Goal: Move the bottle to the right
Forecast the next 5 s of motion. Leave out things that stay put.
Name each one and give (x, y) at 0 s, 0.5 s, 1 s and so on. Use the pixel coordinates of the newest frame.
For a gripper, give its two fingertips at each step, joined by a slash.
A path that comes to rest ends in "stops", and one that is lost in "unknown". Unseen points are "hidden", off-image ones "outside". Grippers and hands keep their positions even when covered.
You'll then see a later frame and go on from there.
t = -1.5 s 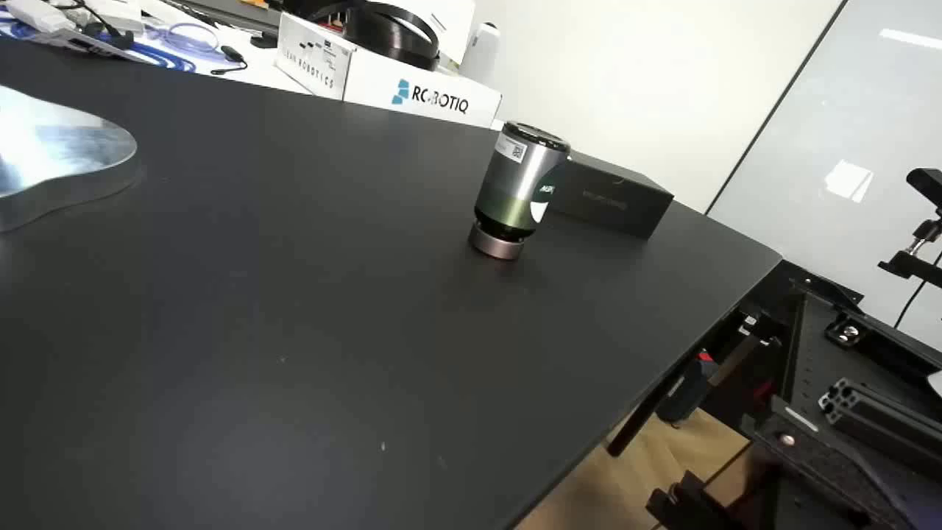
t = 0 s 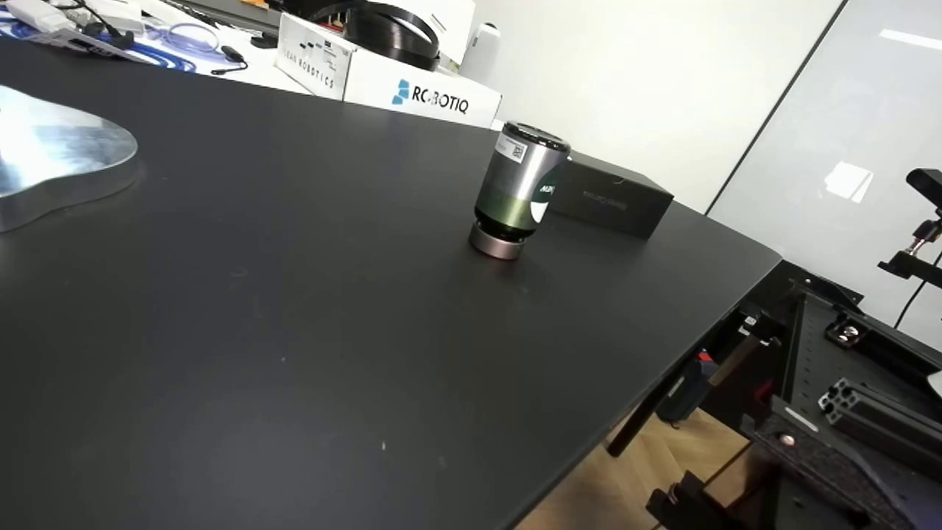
green metallic bottle: (518, 190) (518, 190) (518, 190) (518, 190) (514, 185) (526, 117) (578, 47) (629, 83) (680, 118) (705, 138) (712, 143)
gripper: outside (581, 80)/(495, 40) (565, 132)/(486, 113) (565, 162)/(488, 153) (551, 171)/(496, 166) (567, 99)/(510, 85) (619, 33)/(568, 14) (669, 87)/(628, 79) (716, 114)/(678, 111) (739, 135)/(701, 131) (735, 134)/(697, 130)

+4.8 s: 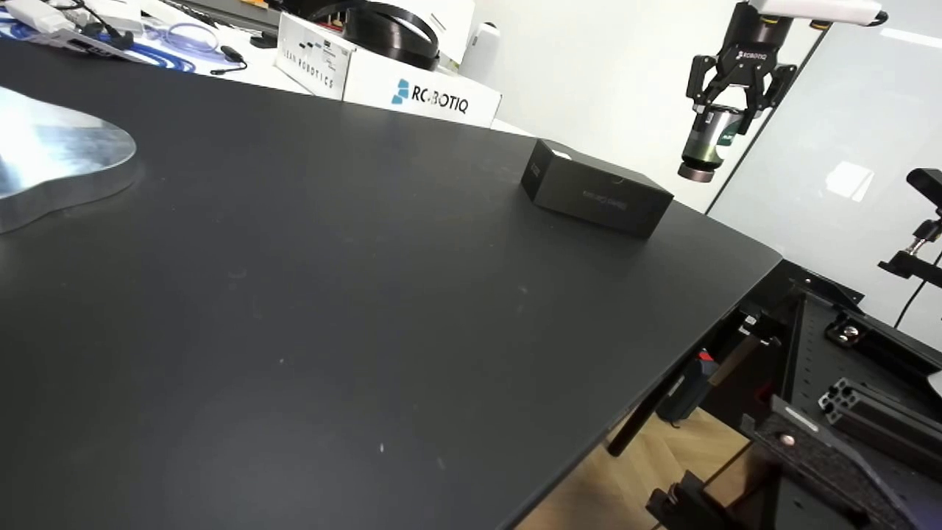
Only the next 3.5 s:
green metallic bottle: (709, 143) (715, 144) (718, 154) (716, 180) (710, 193) (704, 196) stops
gripper: (735, 134)/(697, 130) (733, 134)/(696, 128) (753, 150)/(717, 139) (744, 179)/(710, 168) (730, 193)/(697, 183) (727, 193)/(692, 182) (762, 149)/(716, 134) (778, 129)/(731, 113)

